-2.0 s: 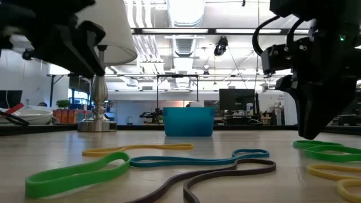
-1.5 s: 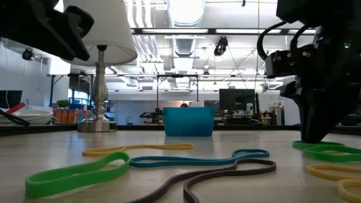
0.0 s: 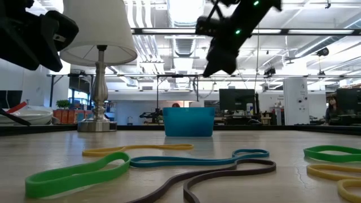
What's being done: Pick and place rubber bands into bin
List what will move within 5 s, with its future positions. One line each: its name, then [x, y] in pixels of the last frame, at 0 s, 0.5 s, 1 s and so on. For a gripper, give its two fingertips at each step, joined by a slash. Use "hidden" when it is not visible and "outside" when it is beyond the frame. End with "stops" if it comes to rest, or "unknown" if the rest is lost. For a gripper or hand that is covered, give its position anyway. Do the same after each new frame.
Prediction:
yellow rubber band: hidden hidden hidden hidden hidden hidden hidden hidden [14, 160] [36, 150] [95, 124]
robot's left gripper: [58, 68]/[39, 66] [60, 64]/[41, 61] [62, 64]/[44, 61] [77, 99]/[56, 102] [31, 118]/outside [11, 154]/outside [6, 193]/outside outside [48, 182]/[48, 182] [75, 144]/[75, 145] [123, 94]/[123, 94]
robot's right gripper: [204, 76]/[204, 76] [198, 94]/[198, 94] [195, 94]/[196, 94] [196, 84]/[195, 84] [212, 50]/[209, 53] [229, 30]/[225, 34] [232, 34]/[228, 37] [234, 42]/[230, 45] [235, 45]/[232, 48] stops

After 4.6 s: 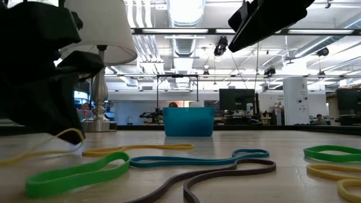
yellow rubber band: [41, 148] [109, 118] [163, 88] [186, 80] [192, 94] hidden hidden hidden hidden hidden hidden
green rubber band: [335, 153] [335, 153] [335, 153] [335, 153] [335, 153] [335, 153] [335, 153] [335, 154] [335, 154] [336, 155] [312, 136]
robot's left gripper: [81, 140]/[81, 140] [132, 88]/[132, 88] [169, 55]/[169, 55] [185, 58]/[185, 58] [187, 80]/[187, 80] [181, 83]/[181, 86] [144, 74]/[143, 76] [104, 51]/[97, 52] [93, 67]/[83, 69] [95, 62]/[86, 63] [95, 62]/[86, 64]
robot's right gripper: [236, 47]/[232, 49] [236, 47]/[232, 49] [236, 46]/[232, 49] [237, 47]/[232, 49] [237, 48]/[233, 50] [239, 50]/[235, 52] [279, 87]/[274, 90] [319, 134]/[311, 135] [321, 150]/[314, 150] [328, 161]/[321, 159] [328, 157]/[328, 157]

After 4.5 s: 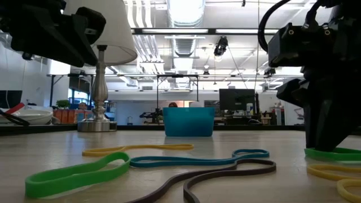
green rubber band: [336, 155] [312, 136] [288, 118] [244, 94] [195, 68] [190, 92] [191, 99] hidden hidden hidden hidden
robot's left gripper: [95, 62]/[86, 63] [95, 62]/[86, 64] [95, 63]/[86, 64] [95, 63]/[85, 64] [95, 63]/[85, 64] [96, 64]/[87, 65] [96, 63]/[87, 64] [96, 64]/[87, 65] [96, 64]/[87, 65] [102, 74]/[92, 76] [142, 105]/[136, 107]
robot's right gripper: [328, 161]/[321, 159] [328, 157]/[328, 157] [277, 113]/[277, 113] [212, 48]/[212, 48] [193, 60]/[193, 60] [191, 84]/[191, 84] [192, 94]/[192, 94] [187, 98]/[188, 96] [186, 99]/[189, 95] [182, 75]/[183, 72] [211, 35]/[210, 34]

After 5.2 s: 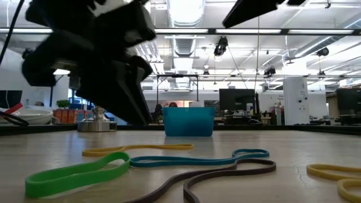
yellow rubber band: [137, 149] [137, 149] [137, 149] [128, 142] [124, 144] [145, 122] [162, 103] [177, 89] [185, 92] [190, 94] [193, 94]
robot's left gripper: [147, 123]/[142, 126] [147, 143]/[144, 146] [134, 153]/[130, 155] [118, 160]/[118, 160] [120, 157]/[120, 157] [148, 113]/[147, 113] [159, 87]/[159, 88] [178, 70]/[178, 70] [179, 80]/[179, 80] [186, 83]/[186, 83] [189, 86]/[189, 86]
robot's right gripper: [225, 27]/[224, 26] [231, 18]/[229, 18] [231, 18]/[229, 18] [231, 19]/[229, 18] [231, 19]/[229, 19] [231, 20]/[230, 20] [232, 22]/[230, 21] [232, 23]/[231, 22] [233, 25]/[232, 24] stops

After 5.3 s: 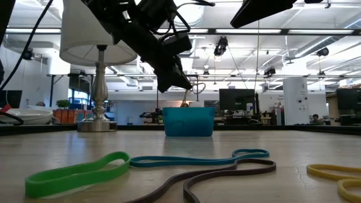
yellow rubber band: [191, 95] [192, 98] [191, 103] [188, 109] hidden hidden hidden hidden hidden hidden hidden
robot's left gripper: [188, 86]/[188, 86] [187, 86]/[187, 87] [182, 86]/[184, 90] [183, 91]/[183, 94] [176, 90]/[178, 93] [177, 86]/[177, 89] [124, 82]/[115, 83] [78, 81]/[61, 82] [81, 78]/[63, 79] [79, 81]/[62, 82] [79, 81]/[62, 82]
robot's right gripper: [234, 27]/[232, 26] [234, 27]/[232, 27] [234, 27]/[233, 27] [234, 27]/[232, 27] [234, 27]/[232, 27] [236, 32]/[235, 32] [249, 39]/[246, 41] outside outside outside outside

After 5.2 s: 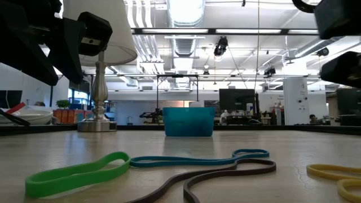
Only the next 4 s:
green rubber band: hidden hidden hidden hidden hidden [276, 73] [237, 81] [197, 90] [186, 92]
robot's right gripper: outside outside outside outside outside [248, 36]/[248, 36] [200, 48]/[200, 48] [193, 81]/[193, 81] [182, 86]/[182, 86]

